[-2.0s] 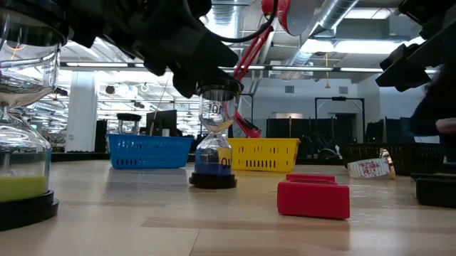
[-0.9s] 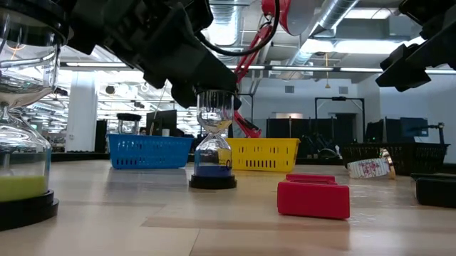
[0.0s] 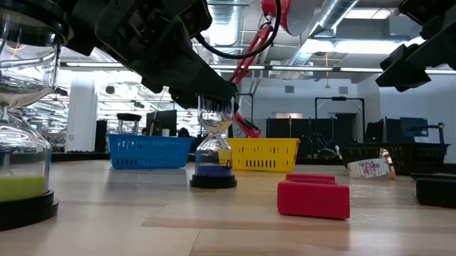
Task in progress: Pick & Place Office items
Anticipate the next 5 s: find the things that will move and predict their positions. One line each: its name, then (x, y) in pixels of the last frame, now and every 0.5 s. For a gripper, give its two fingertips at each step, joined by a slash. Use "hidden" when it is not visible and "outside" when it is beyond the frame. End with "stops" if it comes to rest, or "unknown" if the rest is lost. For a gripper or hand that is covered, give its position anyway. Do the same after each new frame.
hourglass with blue sand: (214, 133) (220, 121) (204, 91) (181, 90) (171, 113) (167, 133) (167, 134) stops
robot's left gripper: (236, 109)/(230, 96) (239, 111)/(236, 100) (218, 63)/(219, 48) (190, 66)/(195, 60) (164, 109)/(172, 108) (172, 113)/(182, 111) (171, 126)/(182, 126) (171, 125)/(184, 125) (173, 94)/(185, 88) (175, 53)/(180, 32) (179, 59)/(178, 32)
robot's right gripper: (407, 67)/(380, 84) (407, 66)/(379, 84) (407, 67)/(380, 84) (407, 67)/(379, 84) (407, 67)/(380, 84) (407, 68)/(379, 84) (407, 68)/(379, 83) (407, 67)/(379, 84) (407, 67)/(379, 84) (404, 58)/(377, 77) (390, 8)/(363, 37)

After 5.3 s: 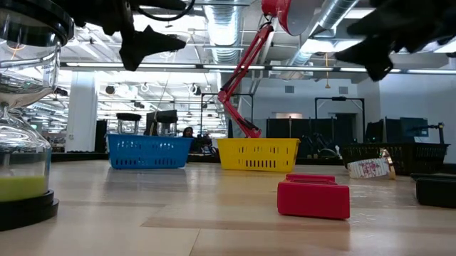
black rectangular block: (439, 191) (439, 191) (440, 191) (425, 179) (382, 150) (339, 122) (313, 105) hidden hidden hidden hidden
robot's left gripper: (185, 44)/(184, 9) (177, 33)/outside (177, 31)/outside (178, 31)/outside (178, 30)/outside (178, 29)/outside (179, 28)/outside (179, 28)/outside (179, 28)/outside (184, 34)/outside (183, 35)/outside
robot's right gripper: (348, 34)/(336, 57) (420, 37)/(357, 58) outside/(414, 202) outside/(417, 197) outside/(407, 187) (349, 119)/(326, 112) (273, 110)/(266, 105) (252, 118)/(253, 119) (250, 116)/(253, 119) (255, 116)/(256, 118) (290, 115)/(283, 117)

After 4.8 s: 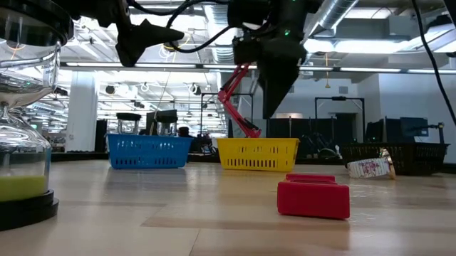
white printed cup with foil lid: (370, 167) (370, 167) (370, 167) (370, 167) (370, 168) (375, 154) (381, 132) (390, 105) (406, 85) (403, 115) (399, 134)
robot's right gripper: (270, 116)/(268, 118) (344, 112)/(332, 115) (384, 135)/(367, 137) (409, 158)/(386, 156) (381, 176)/(363, 170) (374, 182)/(363, 176) (375, 167)/(374, 167) (403, 108)/(403, 107) (401, 87)/(401, 87) (399, 132)/(399, 132) (381, 134)/(383, 134)

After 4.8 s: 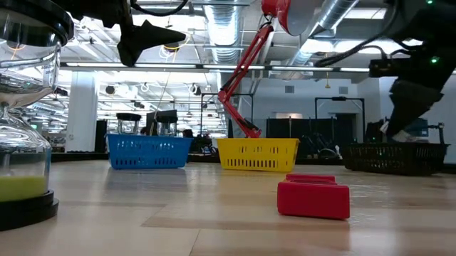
robot's left gripper: (185, 35)/outside (185, 35)/outside (186, 32)/outside outside outside outside outside outside outside outside (99, 41)/outside
robot's right gripper: (388, 134)/(389, 134) (382, 138)/(384, 137) (369, 118)/(372, 117) (382, 93)/(374, 98) (388, 90)/(376, 95) (369, 94)/(361, 99) stops

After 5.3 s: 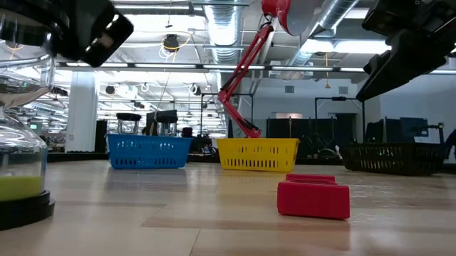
hourglass with yellow sand: (8, 110) (11, 110) (32, 113) (61, 118) (134, 106) (173, 65) (168, 76) (151, 114) (147, 137) stops
robot's left gripper: (78, 55)/outside (90, 69)/outside (94, 67)/outside (119, 71)/(51, 29) (168, 83)/(147, 52) (190, 39)/(189, 15) (182, 58)/(187, 48) (159, 95)/(168, 92) (160, 115)/(170, 112) (155, 120)/(167, 117) (157, 103)/(169, 96)

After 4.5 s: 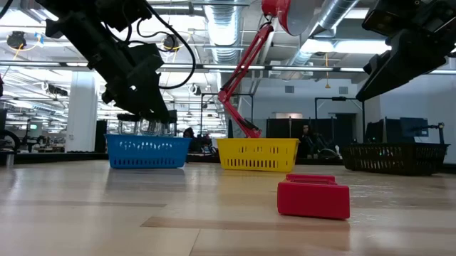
red rectangular block: (313, 197) (313, 197) (313, 197) (313, 197) (313, 197) (313, 197) (313, 197) (310, 193) (299, 166) (285, 124) (271, 82)
robot's left gripper: (155, 120)/(167, 117) (157, 103)/(169, 96) (164, 74)/(174, 59) (170, 69)/(175, 48) (174, 71)/(179, 50) (175, 69)/(180, 48) (176, 67)/(181, 46) stops
robot's right gripper: (367, 94)/(359, 99) (367, 94)/(359, 99) (366, 94)/(359, 99) (365, 92)/(358, 97) (355, 110)/(352, 114) (327, 107)/(319, 113) outside (371, 146)/(300, 143) (351, 217)/(272, 193) (323, 208)/(282, 198) (295, 103)/(287, 102)

